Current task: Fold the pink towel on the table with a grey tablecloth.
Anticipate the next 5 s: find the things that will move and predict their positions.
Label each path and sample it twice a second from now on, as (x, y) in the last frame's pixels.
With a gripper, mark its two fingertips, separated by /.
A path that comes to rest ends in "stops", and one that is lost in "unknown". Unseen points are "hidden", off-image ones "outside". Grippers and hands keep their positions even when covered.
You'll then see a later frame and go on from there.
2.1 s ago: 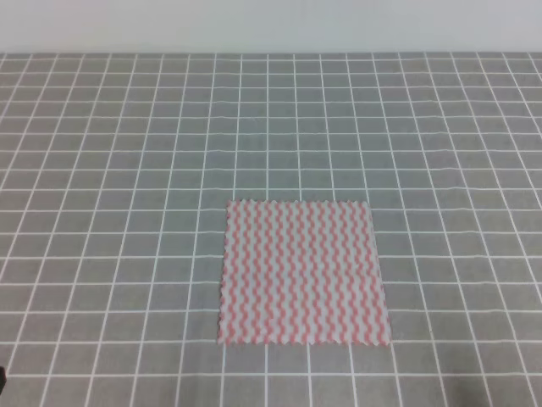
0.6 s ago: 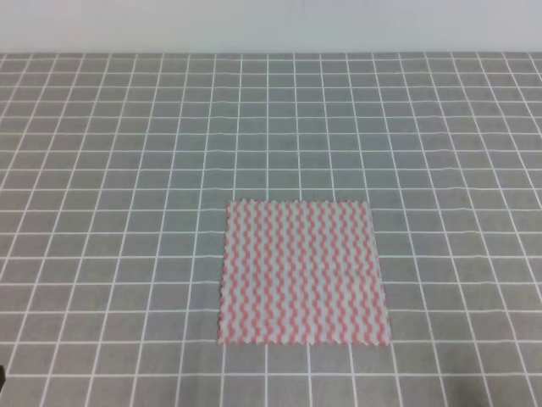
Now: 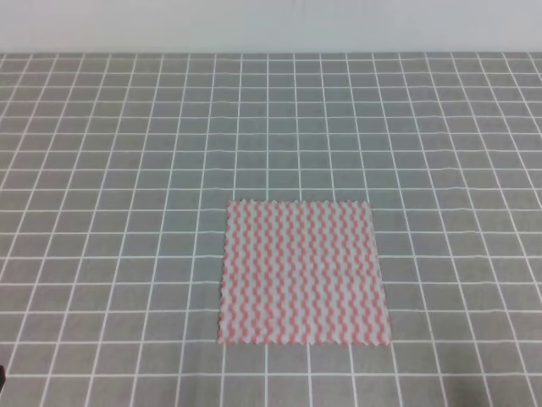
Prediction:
left gripper: outside outside outside outside (93, 269)/(98, 308) (165, 267)/(168, 306) (209, 265)/(211, 295) (219, 265)/(220, 294) stops
right gripper: outside outside outside outside (515, 311)/(514, 321) (421, 306)/(422, 320) (378, 300)/(380, 315) (392, 283)/(386, 306) (381, 300)/(381, 331) (375, 301)/(374, 334) (371, 300)/(371, 333)

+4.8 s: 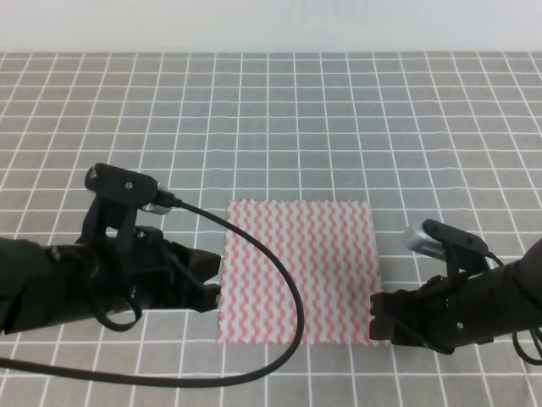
pink zigzag towel: (302, 273) (302, 273) (302, 273) (301, 272) (294, 260) (293, 255) stops
left gripper: (219, 265)/(219, 297) (220, 265)/(219, 297) (221, 265)/(220, 298) (221, 265)/(219, 300) (222, 266)/(214, 321) (239, 275)/(246, 328) (242, 280)/(258, 329) (234, 292)/(250, 337) (227, 302)/(240, 336) (226, 304)/(237, 321) (229, 307)/(237, 320)
right gripper: (372, 301)/(371, 333) (371, 299)/(370, 332) (373, 301)/(379, 332) (373, 295)/(379, 322) (362, 248)/(363, 269) (357, 234)/(359, 254) (354, 223)/(357, 244) stops

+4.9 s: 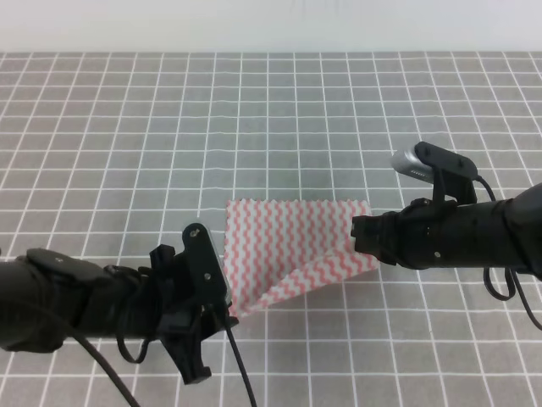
pink zigzag towel: (293, 251) (293, 250) (297, 246) (301, 242) (304, 237) stops
left gripper: (229, 308)/(238, 321) (229, 304)/(233, 314) (232, 279)/(235, 287) (235, 253)/(238, 260) (237, 231)/(240, 237) (240, 223)/(243, 228) (243, 216)/(244, 221) (241, 217)/(242, 222) (239, 218)/(240, 223) (239, 215)/(240, 220) (239, 212)/(240, 217)
right gripper: (353, 225)/(356, 246) (352, 224)/(356, 244) (358, 219)/(362, 240) (363, 215)/(368, 236) (366, 207)/(371, 230) (364, 199)/(370, 222) (362, 192)/(369, 215) (358, 187)/(365, 211) (354, 182)/(360, 207) (353, 185)/(359, 210) (351, 189)/(358, 213)

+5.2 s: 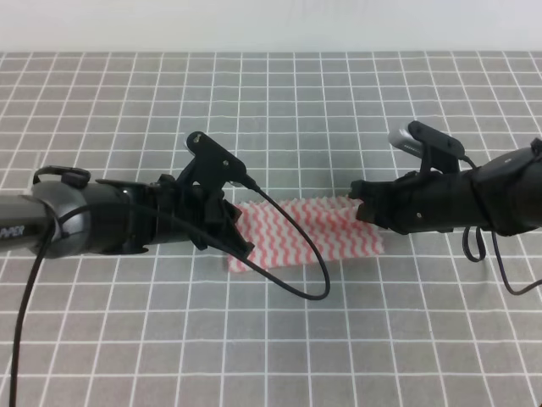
left gripper: (239, 211)/(240, 216) (232, 209)/(235, 215) (233, 196)/(247, 209) (228, 154)/(243, 164) (235, 159)/(256, 172) (249, 187)/(269, 200) (256, 201)/(274, 213) (247, 195)/(265, 206) (242, 191)/(259, 202) (257, 191)/(270, 205) (281, 192)/(286, 212)
right gripper: (351, 190)/(357, 215) (351, 190)/(357, 215) (351, 190)/(358, 214) (353, 188)/(360, 211) (354, 185)/(362, 209) (354, 183)/(362, 208) (354, 180)/(358, 206) (349, 162)/(348, 187) (348, 164)/(351, 187) (347, 176)/(349, 200) (341, 182)/(339, 209)

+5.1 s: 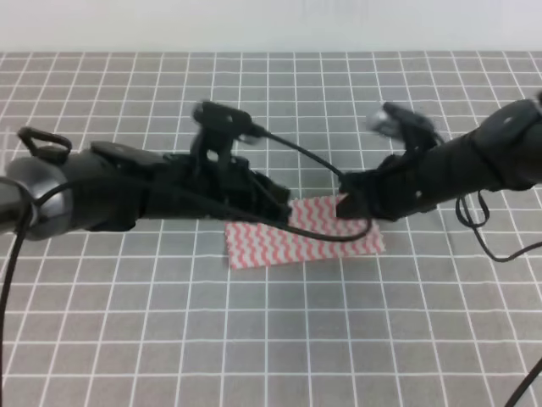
pink zigzag towel: (302, 231) (304, 231) (313, 230) stops
left gripper: (285, 192)/(290, 213) (271, 217)/(286, 242) (263, 223)/(283, 249) (282, 216)/(290, 235) (271, 237)/(288, 259) (269, 226)/(283, 247) (263, 229)/(279, 252) (260, 224)/(276, 244) (259, 213)/(275, 225) stops
right gripper: (340, 183)/(337, 211) (341, 199)/(343, 228) (355, 200)/(358, 231) (357, 189)/(357, 221) (353, 194)/(352, 228) (353, 194)/(352, 228) (353, 194)/(352, 228) (361, 186)/(360, 219) (374, 172)/(374, 205) (379, 171)/(378, 202) (377, 176)/(377, 208)

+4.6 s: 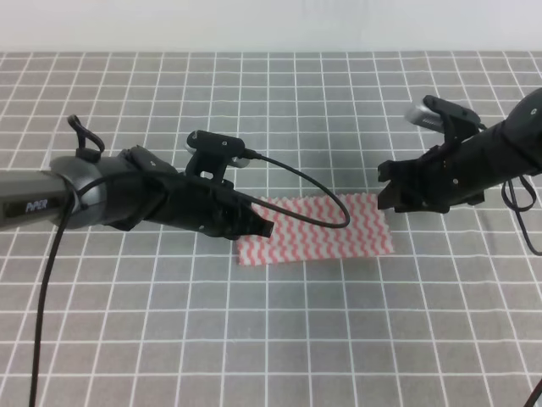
pink zigzag towel: (313, 229) (313, 229) (313, 229) (313, 229) (308, 228) (303, 227) (295, 228) (289, 228) (286, 227) (280, 228) (278, 230)
left gripper: (257, 215)/(273, 228) (257, 215)/(273, 228) (257, 215)/(273, 228) (257, 215)/(273, 228) (257, 215)/(273, 228) (257, 215)/(273, 228) (248, 204)/(262, 215) (242, 201)/(253, 210) (241, 209)/(253, 218) stops
right gripper: (379, 171)/(379, 202) (377, 178)/(376, 209) (374, 183)/(374, 216) (373, 185)/(373, 221) (363, 174)/(360, 211) (351, 160)/(344, 198) (329, 161)/(323, 199) (314, 162)/(309, 200) (304, 160)/(299, 196) (281, 164)/(278, 200) (263, 179)/(261, 214)

